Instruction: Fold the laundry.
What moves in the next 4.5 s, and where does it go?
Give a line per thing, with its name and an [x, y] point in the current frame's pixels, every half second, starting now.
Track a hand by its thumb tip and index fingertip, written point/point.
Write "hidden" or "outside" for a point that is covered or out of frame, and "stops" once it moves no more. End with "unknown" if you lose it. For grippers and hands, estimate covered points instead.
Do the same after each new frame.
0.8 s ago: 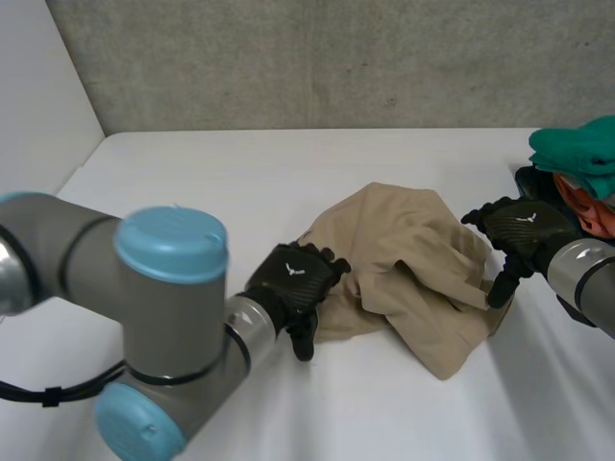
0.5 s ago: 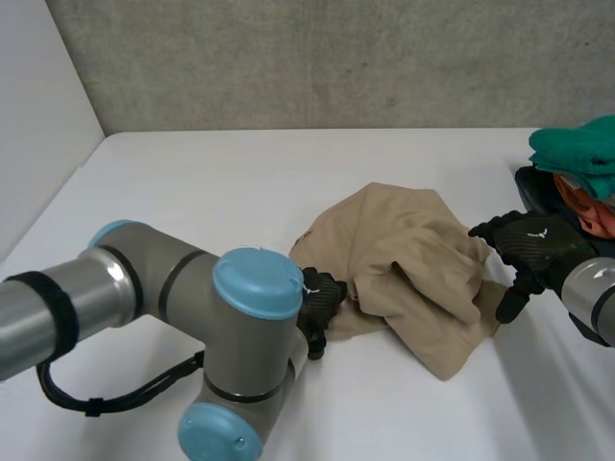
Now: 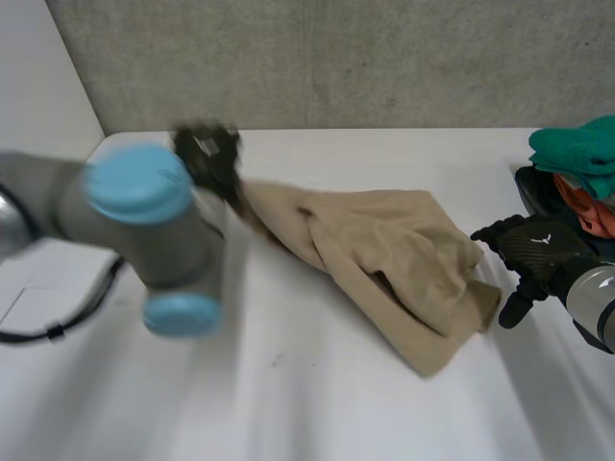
khaki shorts: [382, 261] [264, 197] [312, 303] [303, 294] [293, 286] [286, 286] [282, 286] [283, 269] [284, 251] [285, 233]
left black-gloved robot hand: [235, 200]/[237, 171] [393, 102]/[412, 70] [355, 186]/[402, 52] [261, 218]/[288, 137] [167, 250]/[174, 223] [174, 269]/[189, 185] [137, 356]/[160, 292] [143, 295]/[161, 245] [148, 233]/[161, 198] [154, 171]/[161, 152]
right black-gloved robot hand: [505, 324]/[472, 237] [506, 314]/[478, 227] [523, 277]/[494, 187] [442, 236]/[417, 163] [361, 195]/[339, 139] [414, 192]/[392, 113] [381, 306]/[337, 272] [401, 256]/[366, 227] [421, 206]/[394, 182] [441, 157]/[423, 137]

